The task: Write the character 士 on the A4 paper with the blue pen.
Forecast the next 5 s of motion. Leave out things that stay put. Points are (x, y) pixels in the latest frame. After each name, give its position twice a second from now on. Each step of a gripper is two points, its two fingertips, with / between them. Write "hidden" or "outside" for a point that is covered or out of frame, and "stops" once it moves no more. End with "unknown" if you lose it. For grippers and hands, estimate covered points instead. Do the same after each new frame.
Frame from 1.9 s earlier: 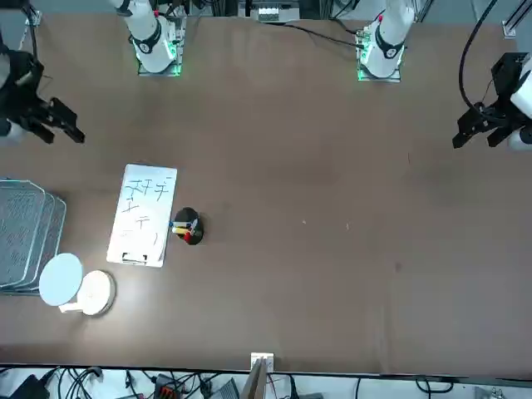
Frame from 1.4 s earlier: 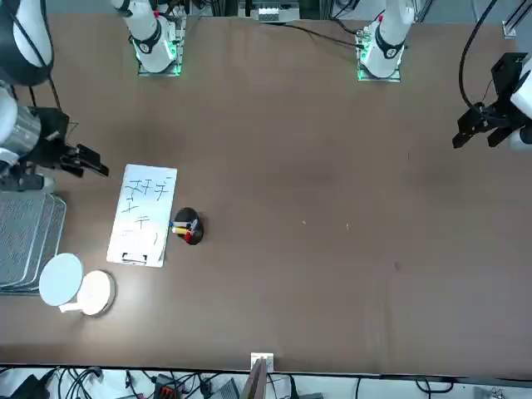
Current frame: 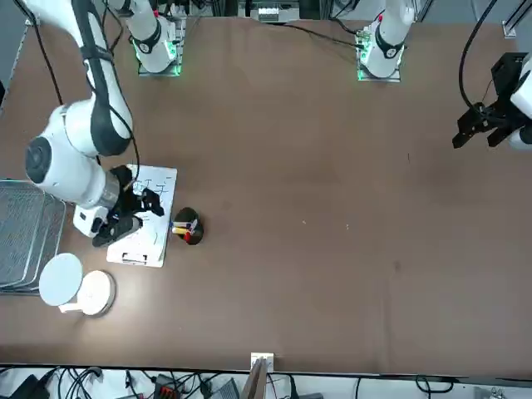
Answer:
left gripper: (146, 213)/(162, 214) (153, 216)/(168, 217) (160, 219)/(173, 219) (165, 220)/(176, 220) (169, 221)/(180, 221) (172, 222)/(182, 222) stops

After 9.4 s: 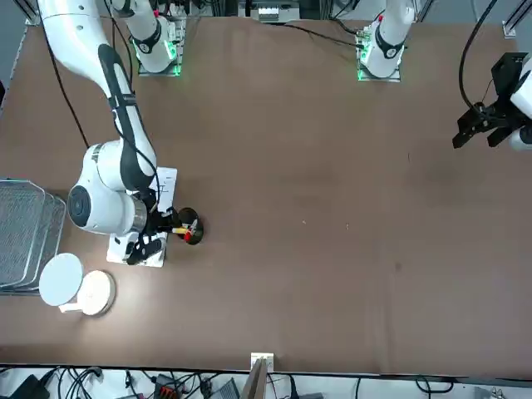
blue pen: (182, 224) (182, 224) (178, 224) (174, 223) (159, 219) (131, 206) (113, 186) (112, 175) (113, 164) stops
left gripper: (180, 225)/(182, 224) (180, 225)/(182, 224) (175, 224)/(177, 222) (169, 223)/(171, 220) (155, 219)/(157, 216) (128, 206)/(131, 202) (112, 187)/(115, 184) (111, 176)/(115, 173) (111, 164)/(114, 162) stops

